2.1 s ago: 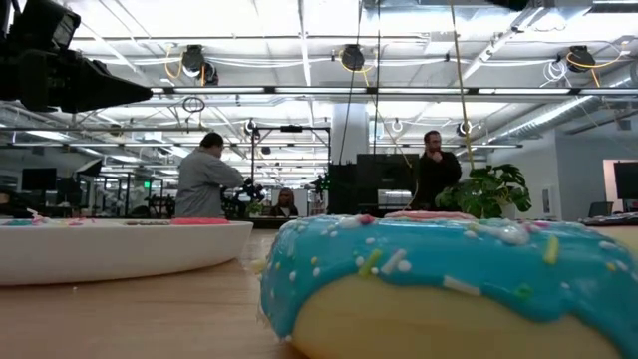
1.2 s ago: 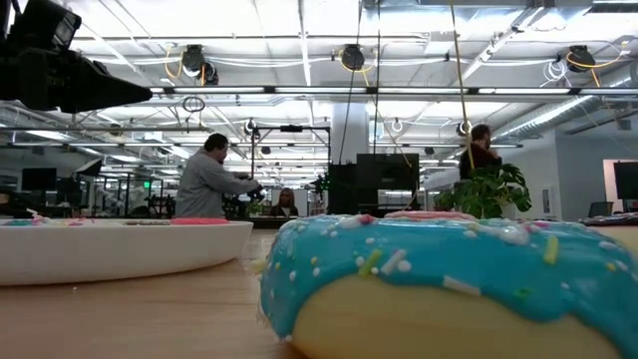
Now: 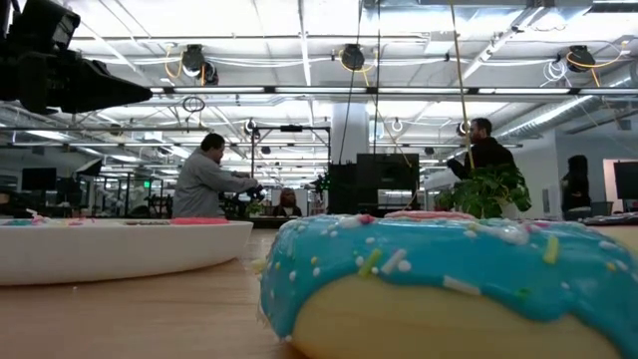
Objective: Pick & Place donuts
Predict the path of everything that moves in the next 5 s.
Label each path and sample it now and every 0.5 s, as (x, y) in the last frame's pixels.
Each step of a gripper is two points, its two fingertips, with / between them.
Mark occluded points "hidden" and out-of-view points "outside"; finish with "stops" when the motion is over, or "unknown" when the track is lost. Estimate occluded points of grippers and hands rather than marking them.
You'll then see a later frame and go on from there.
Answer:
chocolate frosted donut: (634, 251) (634, 251) (634, 251) (634, 251) (634, 251) (634, 250) (633, 239) (623, 148) (601, 29) hidden hidden
robot's right gripper: outside outside/(598, 81) outside/(577, 113) outside/(586, 244) outside/(581, 298) outside/(597, 331) outside/(625, 342) outside/(635, 246) (586, 51)/(579, 57) outside outside

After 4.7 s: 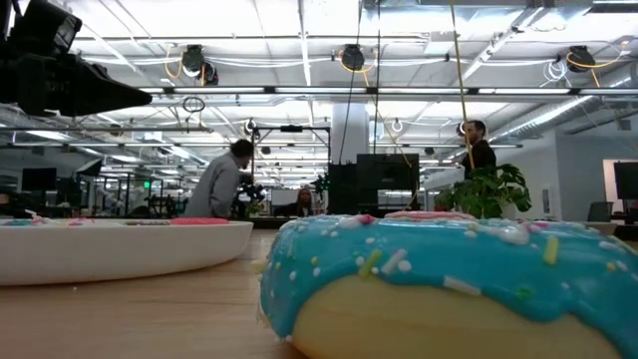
chocolate frosted donut: hidden hidden (576, 127) (545, 180) (535, 197) (521, 198) (529, 177) (540, 203) (508, 194) (505, 208) (504, 210)
pink frosted donut: (431, 229) (431, 229) (431, 229) (431, 229) (426, 229) (415, 229) (413, 229) hidden (394, 229) stops
tan shallow dish: (473, 243) (473, 243) (473, 243) (473, 243) (469, 243) (462, 243) (457, 239) (443, 236) (428, 242) hidden hidden
robot's right gripper: outside outside (548, 152)/(546, 154) (514, 206)/(514, 208) (515, 243)/(514, 244) (494, 231)/(494, 232) (512, 198)/(511, 199) (520, 256)/(519, 257) (483, 226)/(481, 231) (472, 223)/(470, 236) (441, 173)/(441, 189)

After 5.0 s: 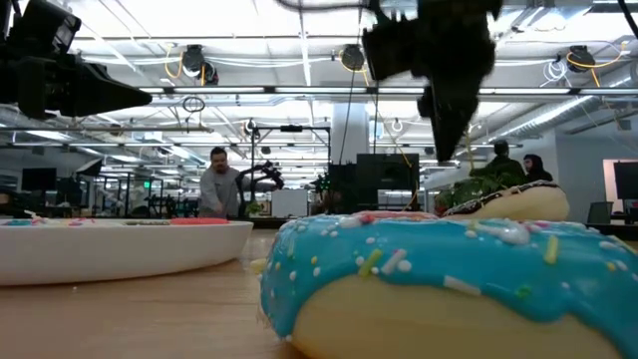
blue frosted donut: (459, 299) (459, 299) (459, 299) (459, 299) (459, 299) (459, 299) (459, 299) (459, 299) (459, 299) (460, 299) (485, 298)
robot's right gripper: (438, 164)/(438, 180) (405, 8)/(404, 25) (451, 37)/(451, 37) (424, 63)/(424, 63) (425, 47)/(425, 48) (390, 4)/(390, 5) (354, 18)/(354, 18) (287, 31)/(286, 32) (287, 6)/(282, 64) (315, 127)/(302, 170) (380, 261)/(351, 265)

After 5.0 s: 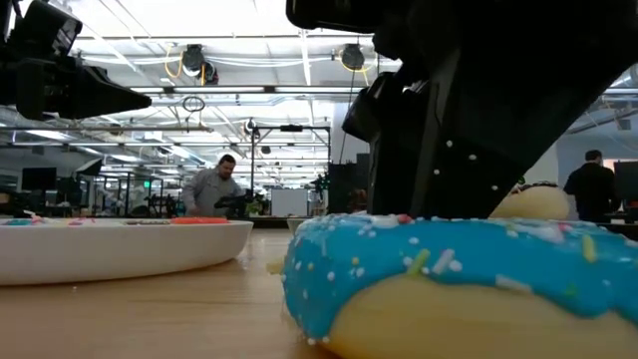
blue frosted donut: (484, 298) (486, 297) (430, 218) (368, 105) (347, 119) (372, 189) (386, 210) (389, 219) stops
robot's right gripper: (381, 261)/(351, 265) (391, 314)/(358, 301) (364, 299)/(362, 299) (315, 52)/(314, 55) (329, 164)/(329, 165) (340, 189)/(340, 189) (369, 235)/(369, 235) (362, 231)/(361, 233) (363, 187)/(361, 195) (396, 15)/(393, 28) (484, 54)/(484, 55)

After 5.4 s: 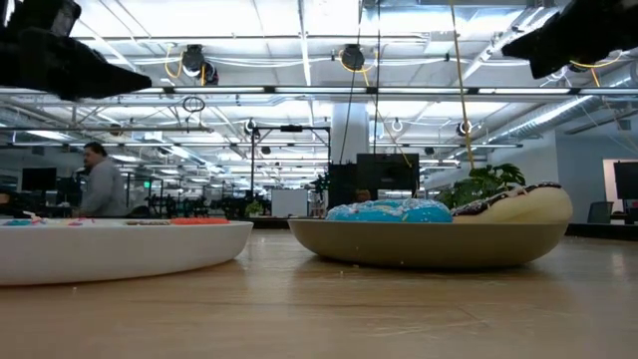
robot's left gripper: (154, 85)/(153, 84) (142, 67)/(140, 66) (157, 90)/(155, 89) (157, 103)/(154, 102) (156, 107)/(154, 106) (158, 122)/(155, 121) (161, 108)/(159, 107) stops
robot's right gripper: (504, 52)/(504, 53) (526, 50)/(526, 50) (505, 83)/(505, 83) (495, 113)/(495, 113) stops

